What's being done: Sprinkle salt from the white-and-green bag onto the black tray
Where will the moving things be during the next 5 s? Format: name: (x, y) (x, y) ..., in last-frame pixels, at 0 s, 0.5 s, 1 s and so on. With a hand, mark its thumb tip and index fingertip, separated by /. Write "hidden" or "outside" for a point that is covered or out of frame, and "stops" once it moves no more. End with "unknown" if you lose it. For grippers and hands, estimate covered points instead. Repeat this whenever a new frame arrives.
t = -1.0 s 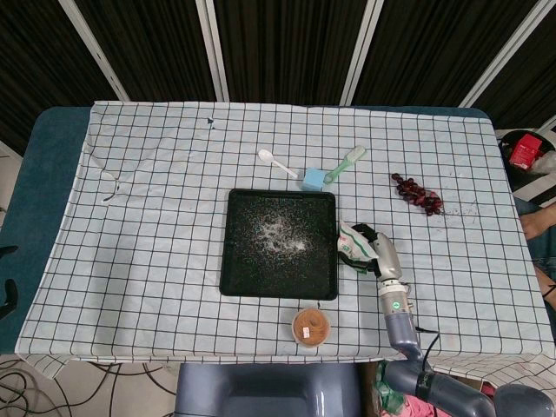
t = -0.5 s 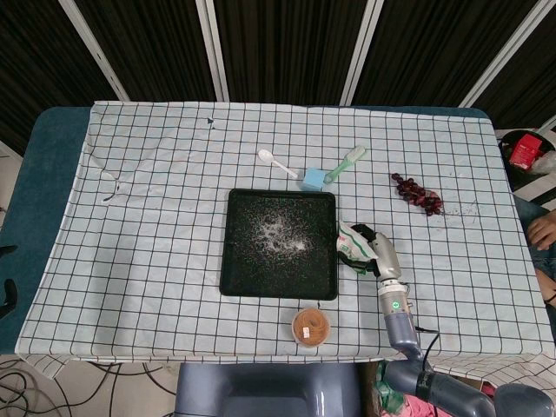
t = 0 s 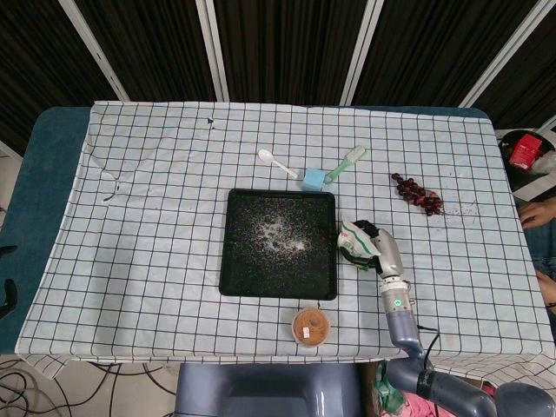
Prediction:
white-and-green salt bag: (358, 245) (366, 230) (357, 225) (343, 231) (334, 238) (338, 239) (344, 239) (350, 238) (350, 239) (339, 242) (322, 233)
right robot hand: (341, 248)/(353, 225) (351, 236)/(360, 212) (350, 235)/(352, 209) (342, 242)/(341, 216) (336, 249)/(334, 223) (341, 249)/(334, 224) (345, 248)/(338, 224) (350, 246)/(341, 223) (351, 246)/(343, 224) (342, 251)/(334, 226) (328, 242)/(324, 216)
human hand: (519, 209)/(519, 221) (519, 212)/(520, 225) (521, 216)/(521, 230) (522, 219)/(520, 235) stops

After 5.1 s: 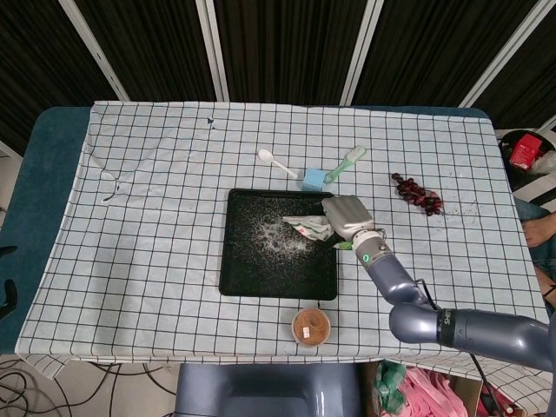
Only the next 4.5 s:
white-and-green salt bag: (318, 230) (337, 221) (369, 225) (366, 230) (357, 232) (349, 232) (343, 235) stops
right robot hand: (325, 240)/(322, 214) (328, 232)/(331, 202) (355, 231)/(364, 207) (350, 235)/(361, 213) (342, 238)/(354, 216) (336, 238)/(346, 215) (332, 244)/(341, 207) (341, 246)/(353, 208) (384, 262)/(394, 218) (450, 289)/(455, 244)

